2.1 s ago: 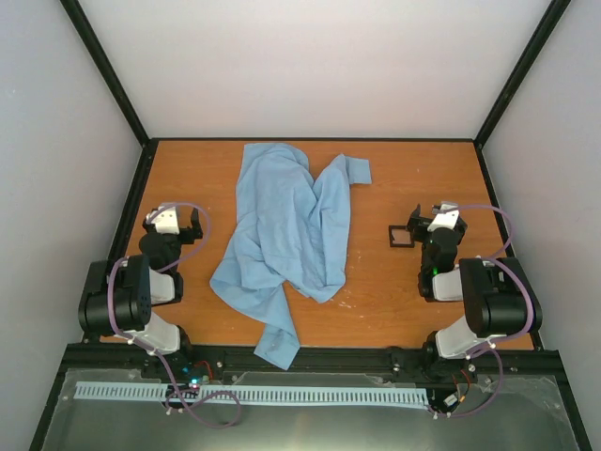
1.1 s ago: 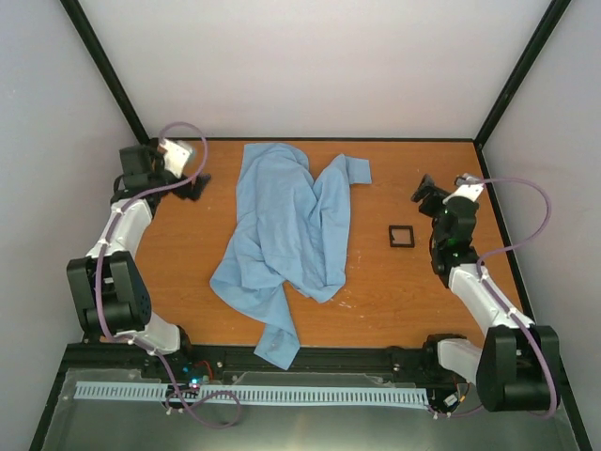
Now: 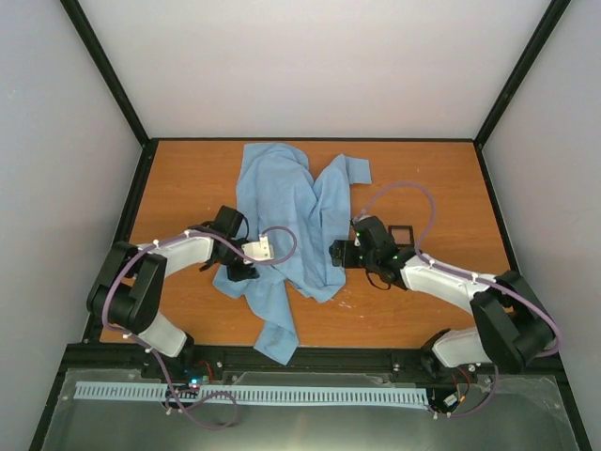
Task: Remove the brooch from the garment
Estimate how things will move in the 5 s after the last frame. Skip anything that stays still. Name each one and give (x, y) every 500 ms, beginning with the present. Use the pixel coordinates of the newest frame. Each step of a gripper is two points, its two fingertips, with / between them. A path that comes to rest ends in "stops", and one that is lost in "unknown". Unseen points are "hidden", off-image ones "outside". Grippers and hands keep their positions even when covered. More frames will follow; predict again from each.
light blue shirt: (287, 234) (283, 231) (278, 201) (287, 206) (270, 224) (282, 224) (281, 218) (280, 207) (291, 225) (307, 251) (310, 256)
robot's left gripper: (254, 261)/(257, 276) (241, 259)/(241, 261) (218, 192)/(218, 193) (201, 177)/(202, 178) (209, 173)/(210, 174) (212, 174)/(213, 175) (212, 172)/(212, 174) (209, 163)/(211, 167) (200, 159)/(212, 182) (229, 222)/(241, 249) (262, 219)/(268, 250)
robot's right gripper: (330, 249)/(356, 250) (329, 243)/(334, 243) (346, 180)/(347, 180) (373, 149)/(374, 149) (310, 236)/(332, 218) (268, 285)/(278, 252) (269, 245)/(269, 244) (306, 181)/(307, 180) (313, 180)/(314, 179) (328, 233)/(329, 233) (325, 210)/(326, 210)

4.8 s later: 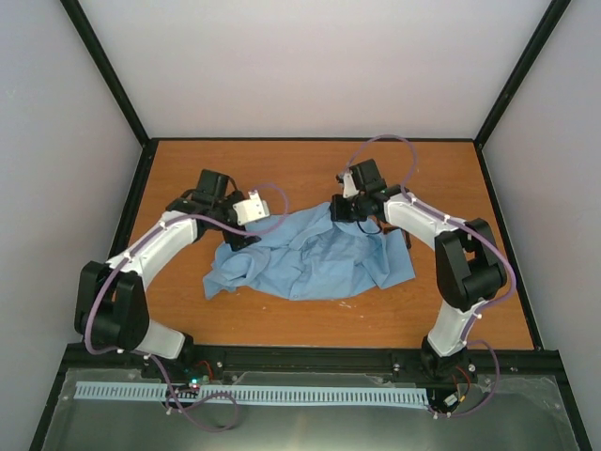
light blue shirt: (308, 256) (312, 256) (313, 256) (305, 245) stops
robot's left gripper: (249, 208)/(259, 240) (263, 221)/(269, 249) (264, 216)/(268, 234) (258, 195)/(259, 195) (250, 198)/(258, 205) (241, 176)/(254, 189) (241, 184)/(253, 198) (242, 220)/(251, 233) (233, 223)/(243, 235) (234, 202)/(246, 218) (234, 184)/(246, 201)
robot's right gripper: (327, 214)/(328, 214) (326, 204)/(327, 204) (323, 199)/(324, 200) (329, 189)/(330, 189) (339, 170)/(356, 174) (304, 189)/(321, 183) (281, 189)/(291, 185) (294, 173)/(312, 169) (288, 213)/(302, 210) (284, 215)/(290, 215) (285, 218)/(288, 218)

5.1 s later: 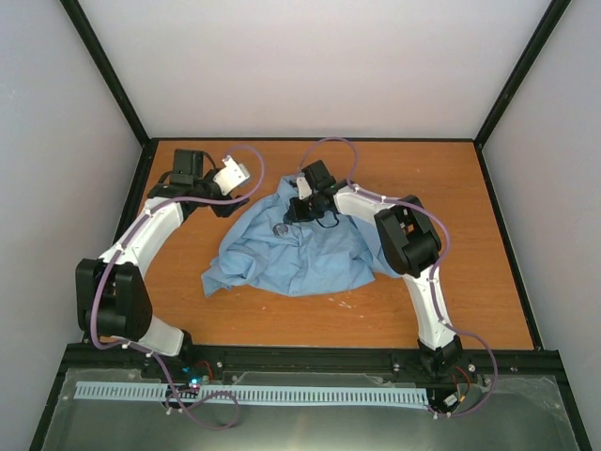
round blue brooch with white back: (289, 218) (282, 200) (276, 209) (268, 213) (266, 213) (267, 215) (268, 215) (269, 213) (268, 212) (267, 209) (286, 203)
robot's left gripper: (234, 183)/(247, 200) (233, 173)/(242, 205) (259, 214)/(261, 237) (263, 215)/(265, 226) (264, 217)/(264, 220) (264, 208)/(266, 220) (262, 219)/(263, 230) (263, 214)/(265, 220) (265, 213)/(266, 217) (267, 209)/(267, 210) (281, 206)/(282, 207)
robot's right gripper: (286, 218)/(287, 218) (281, 187)/(282, 187) (280, 206)/(280, 207) (272, 212)/(272, 212) (268, 213)/(268, 214) (269, 214)/(269, 215) (271, 212)/(272, 212) (272, 211)/(272, 212) (269, 211)/(270, 212) (270, 204)/(275, 211) (309, 192)/(315, 193)

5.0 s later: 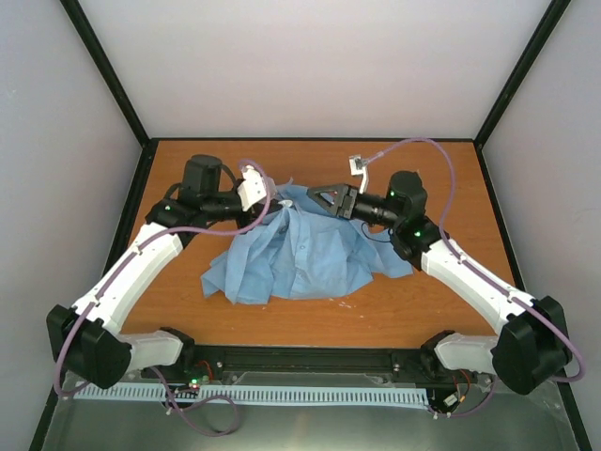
light blue shirt: (301, 250) (300, 252) (296, 254) (294, 261) stops
round blue brooch with white back: (285, 203) (293, 217) (297, 217) (295, 217) (295, 223) (296, 223) (296, 218) stops
robot's left gripper: (281, 206)/(281, 207) (289, 219)/(289, 220) (292, 220)/(292, 221) (292, 219)/(292, 223) (290, 224)/(290, 225) (290, 224)/(291, 228) (290, 221)/(290, 222) stops
robot's right gripper: (308, 191)/(315, 192) (307, 216)/(310, 211) (303, 221)/(303, 214) (300, 219)/(300, 219) (299, 225)/(299, 225) (300, 225)/(300, 225) (302, 221)/(305, 213) (299, 217)/(305, 208) (298, 214)/(301, 209) (299, 210)/(301, 208) (302, 219)/(306, 213)

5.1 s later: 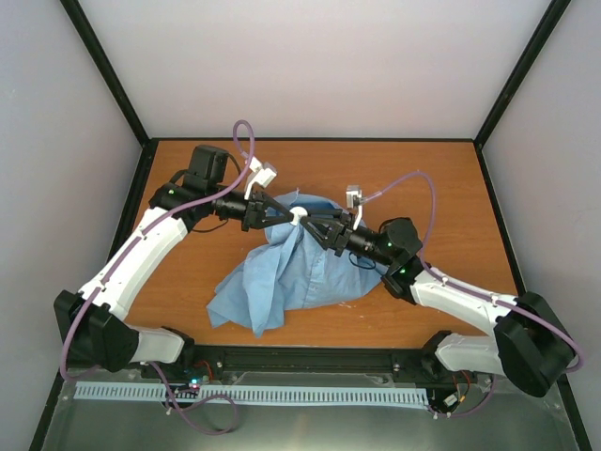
round blue brooch with white back: (298, 214) (298, 214) (296, 211) (295, 208) (294, 204) (300, 212) (297, 208) (289, 199) (282, 189) (277, 186) (297, 173)
robot's left gripper: (292, 217)/(293, 218) (292, 217)/(293, 218) (291, 214)/(291, 215) (291, 211)/(291, 212) (290, 208)/(290, 209) (294, 214)/(294, 215) (291, 208)/(292, 209) (284, 204)/(284, 205) (278, 205)/(278, 206) (271, 192)/(272, 193) (290, 174)/(291, 175)
robot's right gripper: (301, 220)/(305, 213) (300, 216)/(301, 213) (299, 211)/(300, 210) (298, 207)/(299, 207) (295, 204)/(299, 203) (312, 215)/(318, 210) (308, 218)/(315, 212) (292, 220)/(298, 214) (294, 218)/(294, 217) (291, 220)/(292, 220) (296, 220)/(305, 208)

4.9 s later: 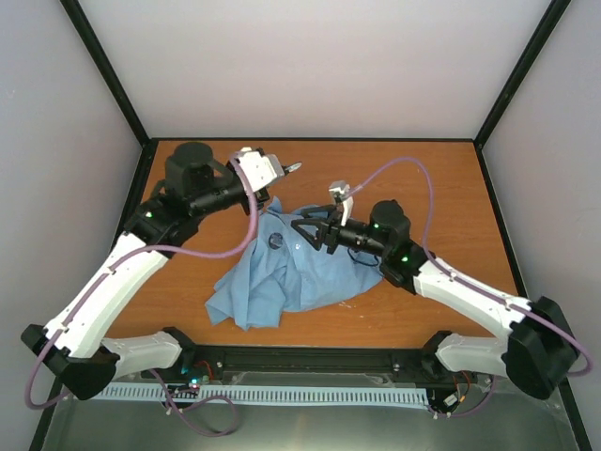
round blue brooch with white back: (293, 167) (314, 203) (314, 207) (314, 203) (315, 200) (313, 198) (312, 197) (309, 195) stops
robot's left gripper: (287, 171)/(287, 172) (307, 206)/(307, 207) (307, 209)/(307, 209) (306, 204)/(306, 204) (307, 203)/(307, 203) (307, 201)/(307, 202) (306, 200)/(306, 200) stops
robot's right gripper: (292, 223)/(301, 213) (314, 214)/(319, 198) (316, 209)/(317, 202) (315, 212)/(317, 203) (312, 207)/(313, 202) (313, 202)/(314, 199) (312, 200)/(312, 197) (306, 199)/(307, 196) (308, 197)/(310, 194) (310, 194)/(311, 192) (312, 194)/(314, 192)

